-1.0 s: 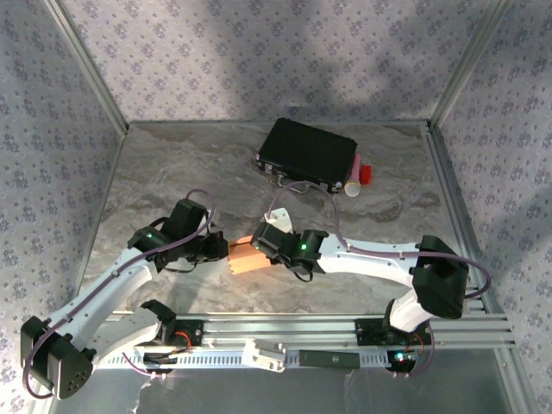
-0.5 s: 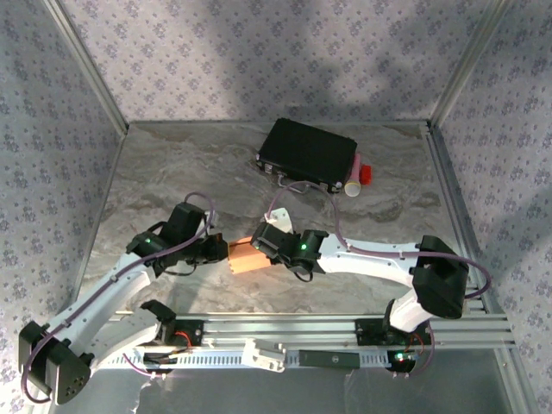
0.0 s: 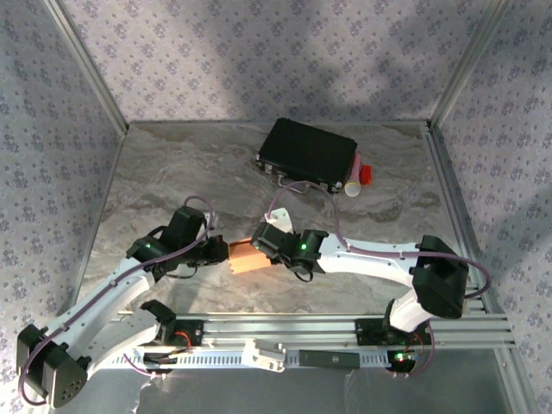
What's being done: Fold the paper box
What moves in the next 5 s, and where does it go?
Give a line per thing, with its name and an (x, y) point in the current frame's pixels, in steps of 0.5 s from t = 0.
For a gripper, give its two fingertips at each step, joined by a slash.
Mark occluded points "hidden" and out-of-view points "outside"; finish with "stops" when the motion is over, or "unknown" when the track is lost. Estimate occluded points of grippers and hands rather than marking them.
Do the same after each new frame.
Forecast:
robot's left gripper: (228, 252)/(228, 252) (228, 253)/(228, 253) (229, 253)/(229, 253) (230, 254)/(230, 254) (230, 253)/(231, 253) (225, 258)/(239, 257) (219, 246)/(232, 243) (223, 253)/(232, 250) stops
robot's right gripper: (274, 244)/(283, 241) (274, 245)/(284, 242) (271, 247)/(285, 243) (275, 240)/(292, 251) (269, 231)/(281, 252) (269, 237)/(277, 252) (268, 237)/(275, 250) (269, 237)/(275, 250) (270, 236)/(278, 251) (281, 227)/(291, 243) (280, 236)/(287, 246)

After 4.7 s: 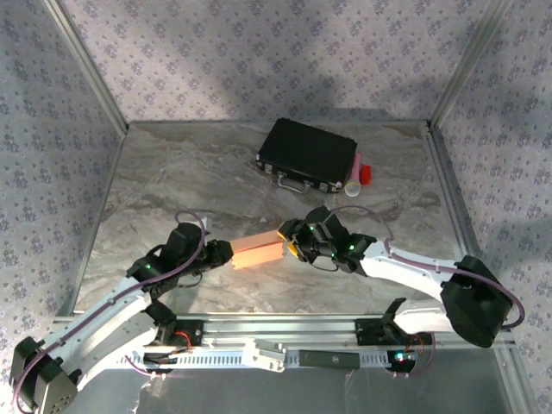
orange paper box: (257, 249) (256, 249) (257, 250) (258, 251) (258, 251) (257, 248) (256, 242) (256, 236) stops
robot's left gripper: (227, 251)/(231, 249) (227, 252)/(232, 250) (229, 252)/(231, 252) (234, 253)/(236, 252) (234, 253)/(236, 253) (225, 249)/(234, 247) (219, 244)/(228, 242) (219, 242)/(229, 241) (184, 225)/(210, 213) (141, 226)/(172, 215) (152, 211)/(182, 206)
robot's right gripper: (280, 232)/(288, 245) (281, 237)/(286, 244) (281, 238)/(289, 248) (260, 236)/(274, 259) (256, 236)/(266, 260) (256, 237)/(263, 250) (269, 241)/(278, 253) (267, 233)/(281, 254) (373, 191)/(404, 208) (387, 213)/(418, 221) (370, 206)/(400, 208)

